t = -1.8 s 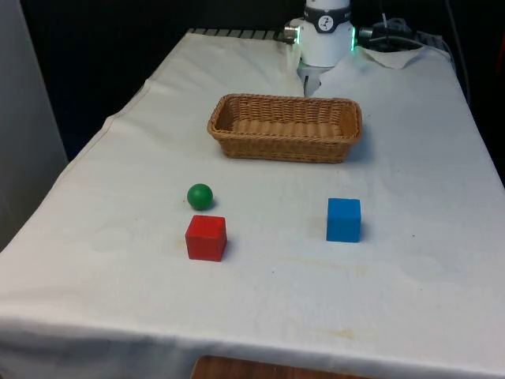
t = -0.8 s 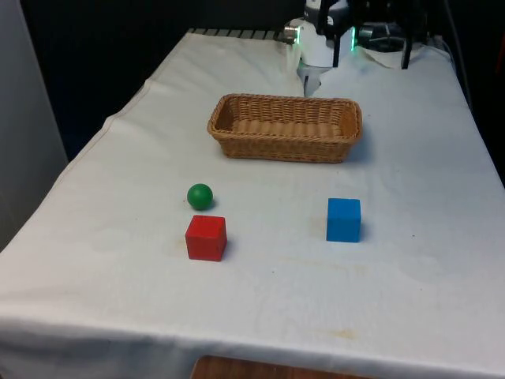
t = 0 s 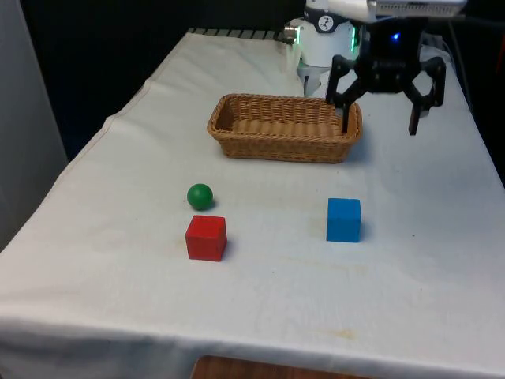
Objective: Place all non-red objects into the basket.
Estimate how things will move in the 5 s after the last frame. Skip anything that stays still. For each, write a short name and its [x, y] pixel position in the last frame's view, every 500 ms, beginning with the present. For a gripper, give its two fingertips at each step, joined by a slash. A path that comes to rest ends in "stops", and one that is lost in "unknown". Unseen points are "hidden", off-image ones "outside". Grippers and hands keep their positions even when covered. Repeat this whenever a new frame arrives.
black two-finger gripper: [344, 133]/[412, 134] [337, 155]/[403, 157] [329, 178]/[394, 180] [322, 198]/[385, 200] [317, 206]/[379, 209] [314, 217]/[375, 219] [314, 224]/[375, 227] [314, 224]/[375, 227] [314, 224]/[375, 227] [319, 227]/[369, 229] [323, 228]/[363, 229]

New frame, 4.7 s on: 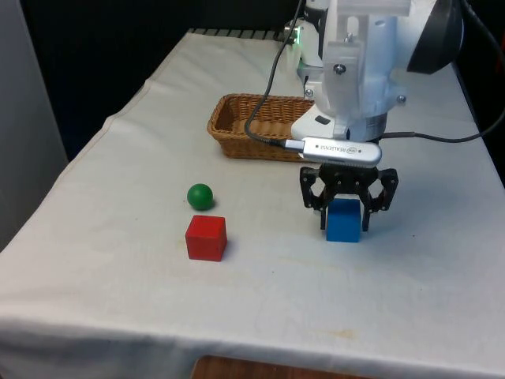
blue cube: [344, 220] [343, 218] [336, 182] [328, 147] [319, 112] [312, 81] [304, 56] [303, 52] [292, 61] [277, 81] [276, 101]
black two-finger gripper: [323, 229]/[365, 231] [324, 227]/[361, 228] [316, 192]/[355, 193] [309, 157]/[348, 158] [299, 122]/[338, 122] [293, 90]/[331, 90] [286, 64]/[322, 64] [286, 60]/[321, 59] [275, 69]/[309, 69] [262, 88]/[293, 89] [261, 108]/[290, 109]

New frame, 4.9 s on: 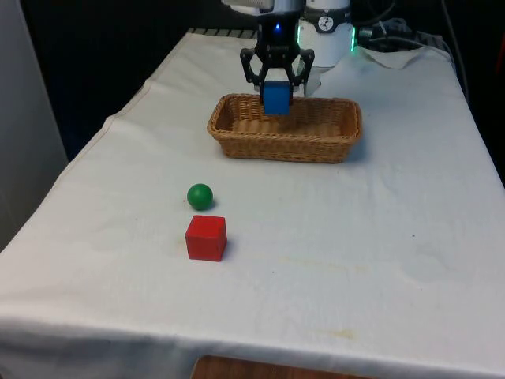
blue cube: [276, 97] [273, 117] stops
black two-finger gripper: [261, 104]/[291, 105] [258, 121]/[286, 123] [254, 111]/[290, 114] [250, 102]/[294, 104] [246, 92]/[296, 93] [241, 81]/[294, 82] [234, 89]/[290, 90] [222, 119]/[279, 119] [198, 148]/[255, 150] [169, 167]/[225, 169] [159, 183]/[215, 184]

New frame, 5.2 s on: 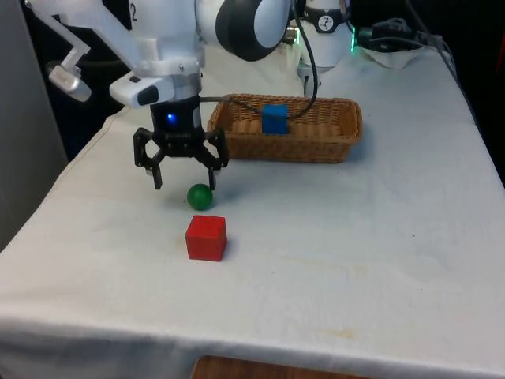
green ball: [200, 197] [200, 197] [200, 197] [196, 194] [192, 192] [189, 189] [182, 163] [176, 136] [185, 110] [199, 84] [213, 65]
black two-finger gripper: [158, 189]/[213, 189] [163, 201]/[215, 198] [163, 205]/[215, 201] [167, 204]/[211, 201] [171, 203]/[208, 200] [175, 201]/[204, 199] [169, 175]/[198, 172] [163, 149]/[192, 145] [172, 123]/[201, 119] [186, 98]/[215, 93] [200, 79]/[229, 75]

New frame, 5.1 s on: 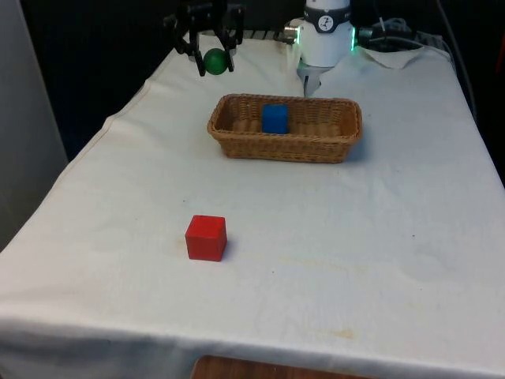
green ball: [215, 62] [232, 61] [247, 74] [263, 88] [277, 102] [285, 117] [293, 133] [293, 136] stops
black two-finger gripper: [203, 76]/[231, 71] [219, 75]/[249, 71] [235, 87]/[263, 85] [250, 100]/[278, 98] [262, 112]/[291, 111] [260, 120]/[297, 119] [258, 129]/[304, 128] [263, 117]/[312, 115] [272, 99]/[324, 96] [286, 81]/[342, 76] [297, 67]/[357, 61]

